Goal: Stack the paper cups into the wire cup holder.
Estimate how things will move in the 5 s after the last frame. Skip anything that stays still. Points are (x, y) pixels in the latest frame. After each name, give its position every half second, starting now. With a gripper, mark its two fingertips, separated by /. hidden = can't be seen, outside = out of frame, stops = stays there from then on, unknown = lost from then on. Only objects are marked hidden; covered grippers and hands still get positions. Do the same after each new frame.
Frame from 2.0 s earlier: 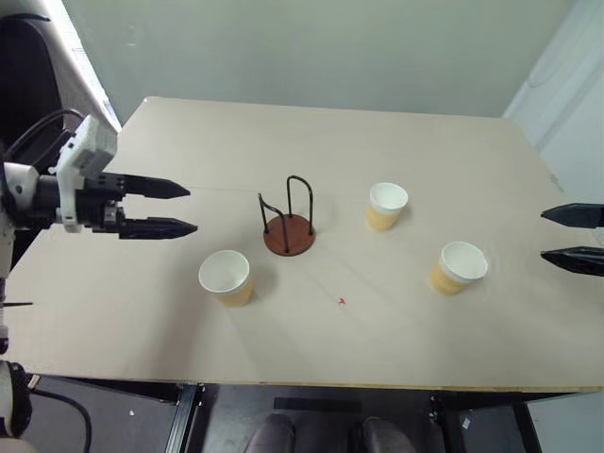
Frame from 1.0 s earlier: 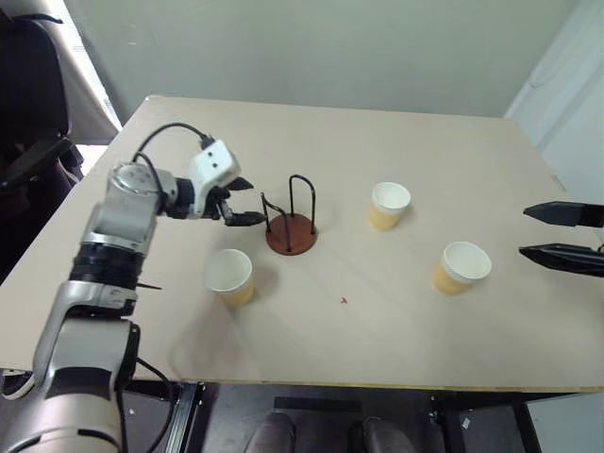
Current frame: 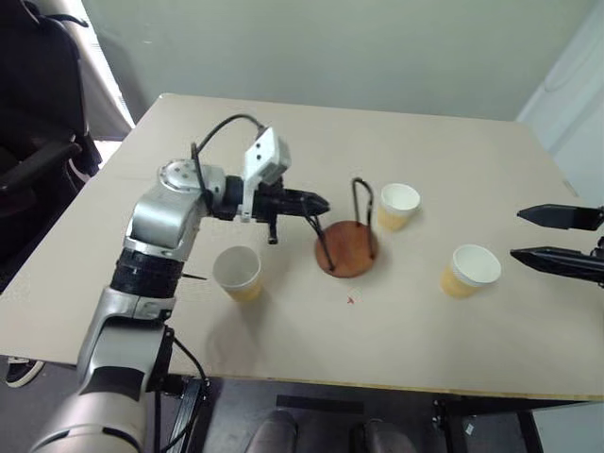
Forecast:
wire cup holder with wooden base: (344, 231) (348, 257) (352, 282) (353, 297) (351, 298) (349, 298) (349, 298) (346, 299) stops
yellow paper cup: (469, 271) (468, 271) (468, 271) (467, 271) (465, 270) (461, 269) (446, 272) (408, 279) (371, 286) (348, 290) (348, 290)
yellow paper cup: (397, 208) (397, 208) (397, 208) (396, 208) (392, 207) (390, 207) (389, 207) (387, 206) (384, 206) stops
yellow paper cup: (239, 275) (239, 275) (239, 275) (238, 276) (234, 277) (232, 277) (232, 278) (229, 279) (225, 280) stops
left gripper: (328, 203)/(330, 209) (336, 225)/(334, 244) (343, 247)/(337, 280) (337, 249)/(328, 298) (276, 227)/(266, 283) (237, 218)/(229, 280) (234, 213)/(232, 275) (235, 216)/(233, 276) stops
right gripper: (516, 214)/(510, 252) (516, 215)/(509, 254) (515, 216)/(507, 256) (508, 222)/(500, 262) (481, 244)/(473, 285) (453, 262)/(447, 297) (447, 268)/(443, 280) (411, 261)/(414, 285) (375, 254)/(385, 289) (359, 231)/(372, 282) (382, 190)/(379, 227)

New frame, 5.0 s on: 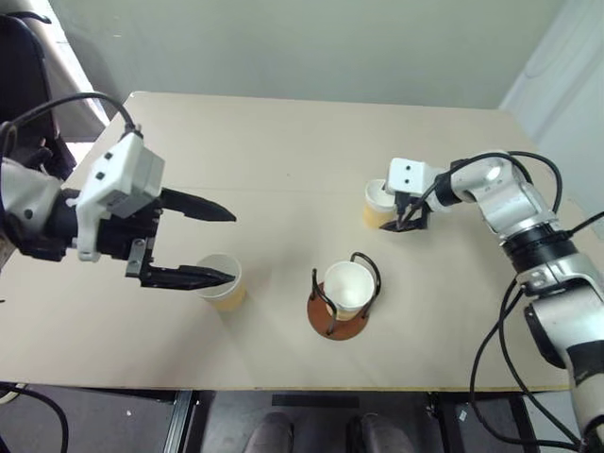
wire cup holder with wooden base: (342, 299) (342, 298) (343, 297) (343, 292) (343, 291) (344, 291) (345, 291) (345, 291) (346, 291) (349, 290) (353, 290)
yellow paper cup: (381, 204) (364, 201) (343, 197) (356, 241) (357, 262) (353, 272) (351, 277) (351, 277) (352, 277) (355, 278) (360, 278)
yellow paper cup: (224, 280) (224, 280) (224, 280) (224, 280) (224, 280) (224, 280) (223, 280) (225, 278) (260, 261) (352, 204) (356, 245)
left gripper: (236, 220)/(235, 277) (237, 220)/(236, 278) (237, 220)/(236, 278) (238, 221)/(237, 278) (233, 226)/(232, 281) (209, 241)/(210, 291) (207, 260)/(208, 305) (233, 277)/(233, 308) (259, 263)/(264, 274) (341, 206)/(349, 223) (352, 251)/(353, 265)
right gripper: (382, 190)/(379, 227) (370, 196)/(364, 223) (358, 201)/(347, 217) (369, 244)/(361, 260) (373, 258)/(372, 278) (398, 224)/(411, 268) (406, 209)/(431, 275) (397, 218)/(414, 284) (400, 214)/(416, 280) (405, 207)/(420, 273) (408, 208)/(419, 273)

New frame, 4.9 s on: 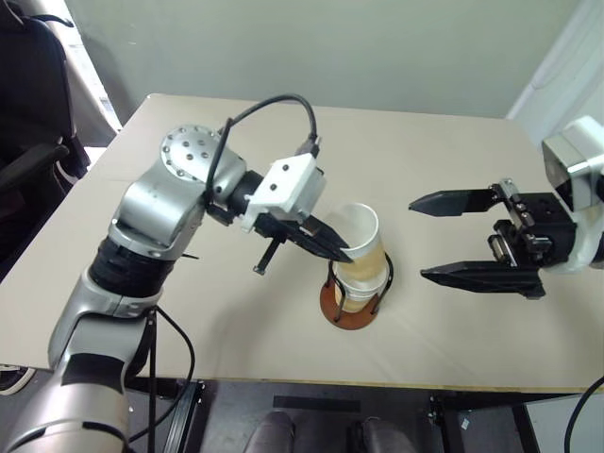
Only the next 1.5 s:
yellow paper cup: (355, 242) (360, 257) (361, 269) (361, 272)
left gripper: (350, 248)/(354, 261) (357, 263)/(351, 279) (360, 231)/(346, 279) (233, 217)/(235, 259)
right gripper: (409, 208)/(420, 273) (407, 208)/(418, 274) (408, 212)/(420, 278) (476, 231)/(484, 281)

